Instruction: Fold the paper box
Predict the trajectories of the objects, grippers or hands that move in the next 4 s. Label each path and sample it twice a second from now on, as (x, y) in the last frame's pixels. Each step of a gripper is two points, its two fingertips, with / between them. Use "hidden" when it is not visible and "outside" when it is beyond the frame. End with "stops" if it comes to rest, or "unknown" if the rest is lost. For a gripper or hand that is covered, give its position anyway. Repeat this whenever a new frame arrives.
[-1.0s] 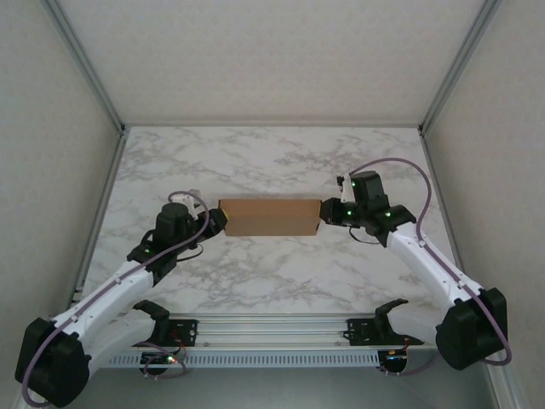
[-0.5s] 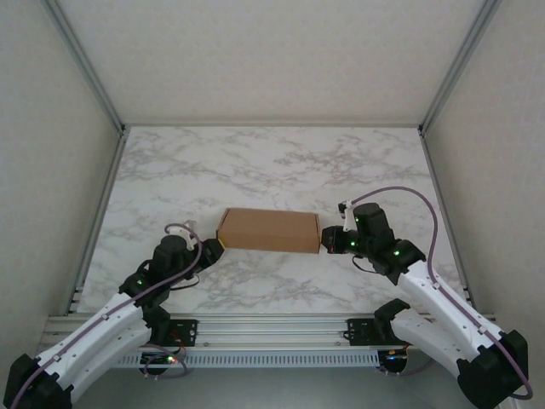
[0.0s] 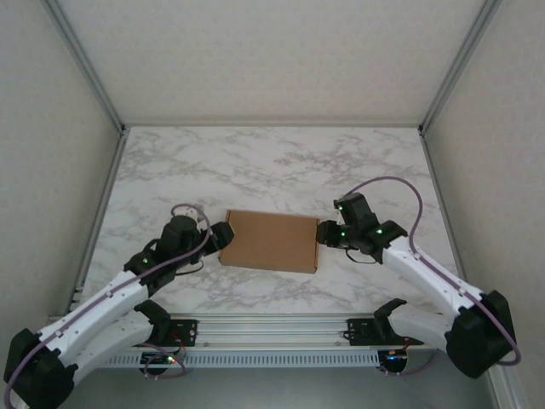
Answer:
brown cardboard box: (269, 242) (271, 228) (273, 213) (273, 203) stops
robot's left gripper: (214, 236)/(229, 228) (214, 240)/(229, 234) (223, 227)/(236, 221) (228, 200)/(244, 193) (211, 172)/(238, 163) (144, 186)/(177, 178) (136, 206)/(165, 196) (145, 199)/(174, 191) (145, 198)/(174, 191)
robot's right gripper: (319, 234)/(329, 236) (313, 240)/(325, 243) (309, 216)/(317, 219) (311, 195)/(318, 198) (314, 175)/(341, 184) (338, 176)/(370, 174) (352, 213)/(381, 212) (354, 196)/(382, 197) (354, 196)/(381, 197)

